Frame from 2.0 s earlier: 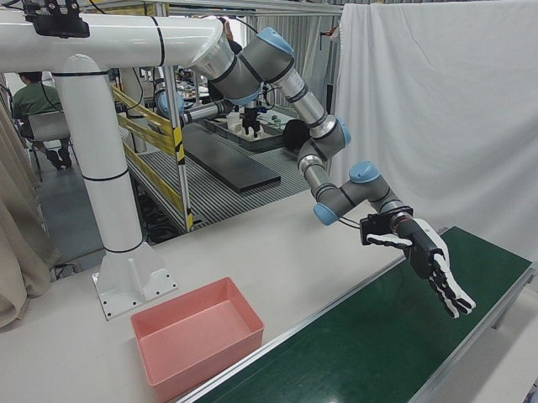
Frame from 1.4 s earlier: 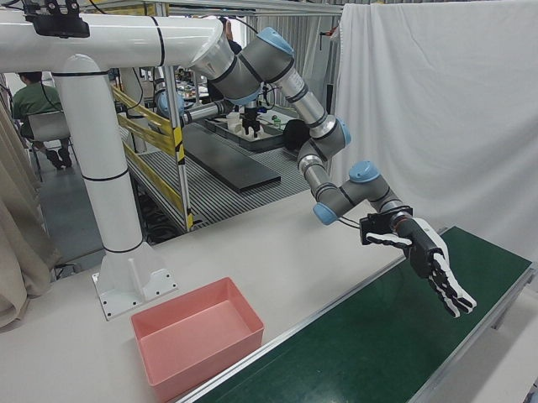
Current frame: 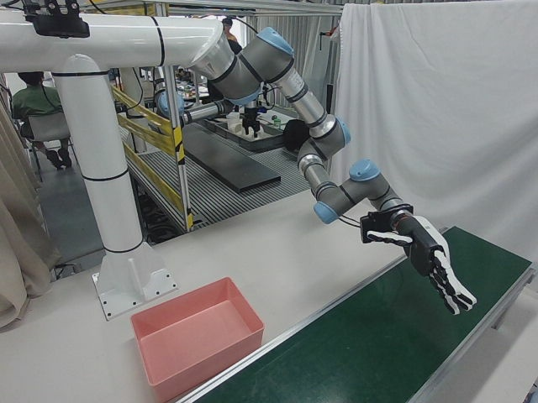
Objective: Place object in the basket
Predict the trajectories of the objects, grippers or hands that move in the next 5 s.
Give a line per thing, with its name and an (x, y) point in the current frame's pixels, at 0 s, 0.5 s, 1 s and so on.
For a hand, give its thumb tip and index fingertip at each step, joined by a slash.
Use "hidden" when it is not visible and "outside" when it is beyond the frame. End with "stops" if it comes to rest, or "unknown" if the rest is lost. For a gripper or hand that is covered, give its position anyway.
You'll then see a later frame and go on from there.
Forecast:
clear plastic bottle with red cap: hidden hidden hidden (199, 401) (211, 400) (235, 396) (258, 393) (276, 384) (291, 375) (305, 367) (319, 359)
five-fingered robot hand: (368, 233)/(475, 301) (365, 234)/(473, 302) (356, 238)/(462, 309) (331, 253)/(430, 333) (319, 260)/(419, 343) (320, 260)/(427, 340) (320, 260)/(435, 337) (319, 263)/(433, 339) (315, 273)/(427, 353) (310, 285)/(421, 371) (304, 297)/(412, 386)

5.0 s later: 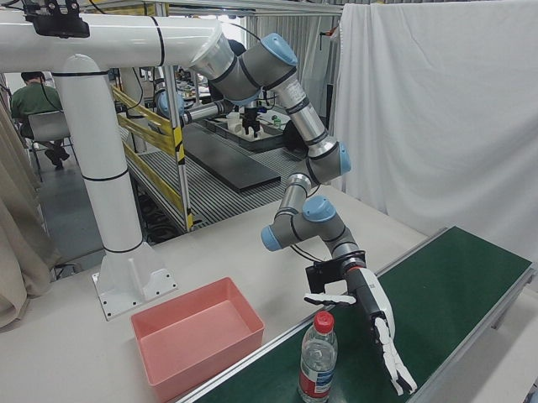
clear plastic bottle with red cap: (319, 359) (321, 353) (323, 346) (317, 326) (302, 294) (267, 275) (213, 267) (198, 279) (192, 297) (183, 324) (171, 334)
five-fingered robot hand: (305, 296)/(415, 387) (295, 306)/(374, 372) (284, 315)/(333, 358) (274, 308)/(306, 334) (264, 286)/(291, 302) (232, 265)/(254, 282) (182, 246)/(197, 272) (170, 236)/(177, 276) (168, 228)/(166, 284) (168, 222)/(162, 289) (169, 221)/(163, 290)

